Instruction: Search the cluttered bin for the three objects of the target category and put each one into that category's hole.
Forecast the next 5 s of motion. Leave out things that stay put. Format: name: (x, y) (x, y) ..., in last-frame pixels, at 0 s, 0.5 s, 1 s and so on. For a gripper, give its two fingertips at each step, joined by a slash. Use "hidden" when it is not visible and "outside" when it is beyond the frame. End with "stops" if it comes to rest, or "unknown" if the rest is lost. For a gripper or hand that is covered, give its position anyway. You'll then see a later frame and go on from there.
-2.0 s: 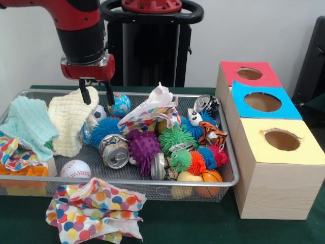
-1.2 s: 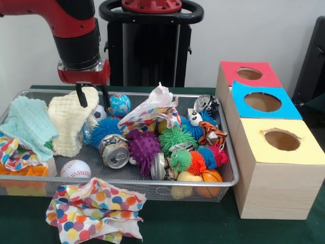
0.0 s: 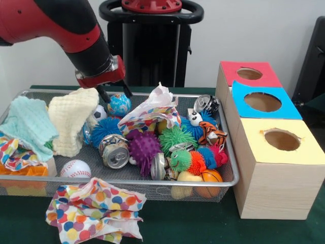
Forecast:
crushed clear plastic bottle with blue label: (84, 133) (84, 133) (84, 133) (84, 133) (84, 133) (84, 133) (82, 138) (82, 142) (82, 150) (83, 156) (86, 159)
cream waffle cloth: (71, 120) (71, 120) (71, 120) (70, 121) (70, 121) (68, 125) (66, 132) (66, 134) (67, 138) (67, 141) (67, 142)
mint green cloth: (29, 127) (29, 127) (29, 127) (29, 127) (29, 127) (29, 127) (28, 127) (26, 128) (23, 128) (20, 128) (20, 128)
gripper: (126, 98)/(111, 103) (123, 98)/(107, 103) (119, 102)/(103, 107) (121, 104)/(105, 109) (113, 106)/(98, 111) (98, 117)/(84, 121) (93, 129)/(78, 133) (91, 134)/(76, 139) (85, 138)/(68, 143) (71, 148)/(53, 150) (74, 148)/(57, 150)

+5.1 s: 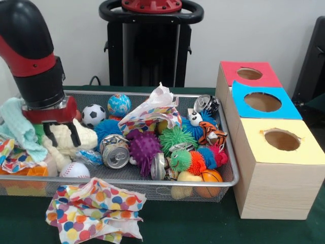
gripper: (74, 147)/(57, 149) (64, 129)/(47, 130) (55, 121)/(38, 121) (60, 130)/(43, 129) (65, 133)/(50, 128) (51, 126)/(37, 119) (45, 125)/(33, 117) (60, 132)/(48, 123) (80, 135)/(68, 125) (96, 140)/(85, 129) (82, 153)/(72, 142)

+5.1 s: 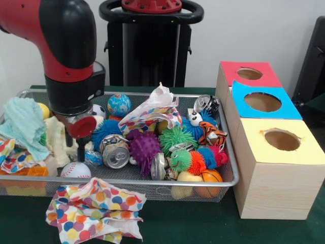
crushed clear plastic bottle with blue label: (85, 160) (85, 160) (85, 160) (85, 160) (85, 160) (85, 160) (85, 160) (85, 160) (85, 159) (83, 158) (75, 158)
white baseball: (76, 175) (68, 177) (67, 177) (67, 177) (68, 177) stops
gripper: (77, 158)/(67, 147) (57, 161)/(49, 150) (57, 162)/(48, 151) (58, 161)/(49, 150) (69, 156)/(60, 145) (90, 158)/(80, 147) (93, 159)/(83, 148) (89, 156)/(80, 145) (91, 155)/(82, 145) (86, 159)/(77, 148) (75, 159)/(67, 148)

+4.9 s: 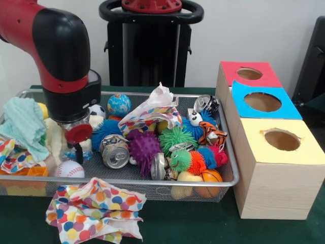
crushed clear plastic bottle with blue label: (77, 158) (70, 158) (69, 158) (69, 157) (70, 155) (68, 145) (71, 122) (87, 96) (124, 74) (181, 54) (220, 56)
gripper: (77, 159)/(69, 148) (72, 159)/(64, 148) (69, 155)/(66, 151) (69, 155)/(66, 150) (70, 149)/(68, 145) (67, 136)/(65, 134) (71, 109)/(69, 106) (83, 84)/(80, 82) (121, 62)/(117, 60) (185, 40)/(180, 38) (222, 41)/(217, 41)

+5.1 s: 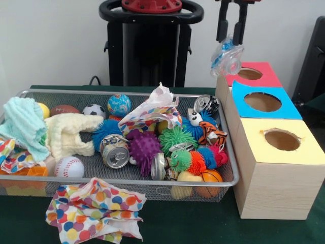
crushed clear plastic bottle with blue label: (227, 56) (234, 70) (240, 77) (254, 82) (261, 90) (260, 101) (262, 104) (259, 103) (254, 99) (249, 96) (256, 95)
gripper: (226, 43)/(221, 43) (233, 58)/(229, 57) (237, 66)/(232, 65) (254, 70)/(249, 69) (261, 79)/(257, 78) (261, 92)/(257, 92) (262, 94)/(258, 94) (260, 90)/(256, 90) (249, 86)/(245, 85) (250, 85)/(246, 85) (257, 83)/(254, 83)

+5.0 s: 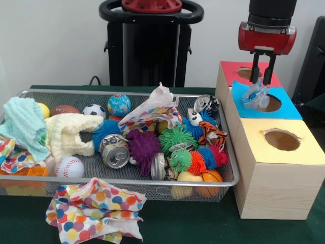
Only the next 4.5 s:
crushed clear plastic bottle with blue label: (256, 95) (256, 92) (260, 90) (261, 90) (262, 91) hidden hidden hidden hidden hidden
gripper: (257, 83)/(254, 83) (259, 81)/(255, 80) (262, 79)/(258, 79) (262, 79)/(259, 79) (261, 80)/(258, 80) (268, 82)/(250, 80) (264, 84)/(246, 81) (255, 81)/(235, 78) (219, 70)/(199, 65) (173, 67)/(152, 61)

